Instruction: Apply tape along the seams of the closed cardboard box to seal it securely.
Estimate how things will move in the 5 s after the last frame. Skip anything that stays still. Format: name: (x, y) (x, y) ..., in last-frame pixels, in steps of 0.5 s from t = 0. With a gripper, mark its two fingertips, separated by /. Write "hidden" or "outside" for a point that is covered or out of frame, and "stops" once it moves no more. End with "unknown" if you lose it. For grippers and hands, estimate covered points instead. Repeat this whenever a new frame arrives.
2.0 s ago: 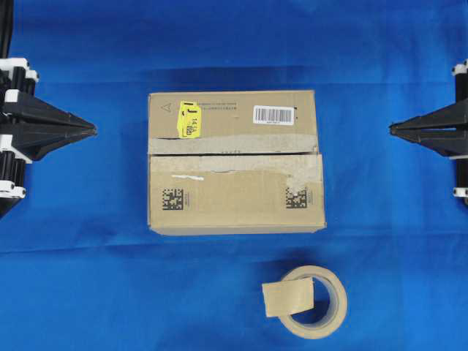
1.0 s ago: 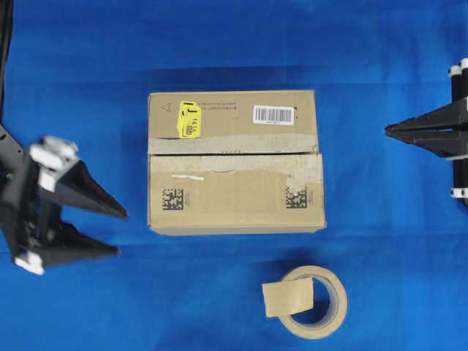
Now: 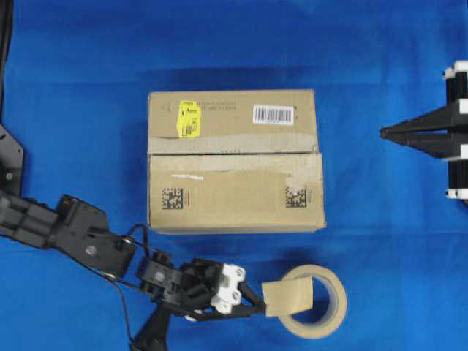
beige tape strip: (288, 297) (287, 297) (286, 297) (275, 293) (271, 264) (267, 197) (255, 159) (245, 154) (236, 154) stops
robot's left gripper: (266, 314)/(248, 319) (284, 301)/(266, 305) (267, 303)/(265, 304) (265, 302)/(262, 303) (270, 277)/(268, 277) (257, 187)/(255, 188) (254, 159)/(253, 160) (235, 159)/(233, 160) (212, 163)/(210, 164) (210, 159)/(208, 160) (210, 159)/(208, 160)
robot's right gripper: (396, 143)/(394, 125) (393, 146)/(391, 128) (393, 146)/(391, 128) (392, 147)/(390, 129) (392, 148)/(390, 130) (391, 147)/(389, 130) (391, 142)/(389, 125) (389, 139)/(388, 121) (382, 137)/(381, 120) (370, 137)/(369, 120) (305, 150)/(306, 102)

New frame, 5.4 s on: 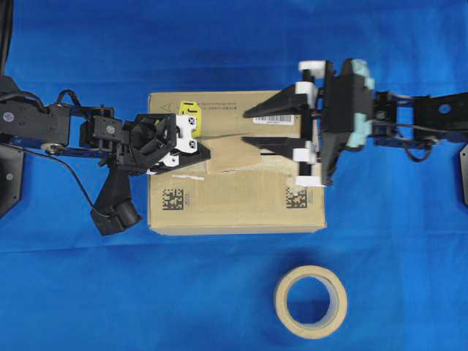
robot's left gripper: (210, 159)/(208, 160) (210, 159)/(208, 160) (213, 160)/(211, 160) (213, 161)/(211, 162) (214, 161)/(210, 163) (229, 155)/(202, 165) (225, 154)/(196, 165) (220, 133)/(197, 155) (219, 127)/(217, 142) (234, 154)/(233, 157) (222, 146)/(222, 149)
robot's right gripper: (254, 151)/(256, 105) (234, 165)/(235, 122) (236, 172)/(238, 132) (242, 171)/(245, 132) (244, 171)/(247, 132) (245, 170)/(249, 131) (247, 170)/(251, 132) (261, 169)/(264, 130) (266, 142)/(267, 116) (242, 134)/(243, 119) (235, 147)/(237, 133)

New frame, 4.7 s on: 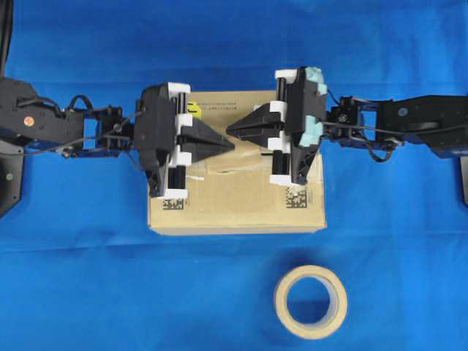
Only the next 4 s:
robot's left gripper: (233, 146)/(233, 149) (219, 149)/(219, 152) (211, 152)/(211, 155) (197, 151)/(197, 153) (224, 159)/(224, 163) (228, 174)/(227, 177) (214, 173)/(214, 176) (198, 164)/(197, 166) (195, 160)/(195, 163)
robot's right gripper: (237, 138)/(238, 124) (235, 151)/(237, 137) (253, 158)/(254, 145) (276, 157)/(277, 144) (259, 145)/(260, 131) (235, 162)/(237, 148) (246, 170)/(247, 157) (272, 167)/(274, 155) (287, 158)/(288, 143)

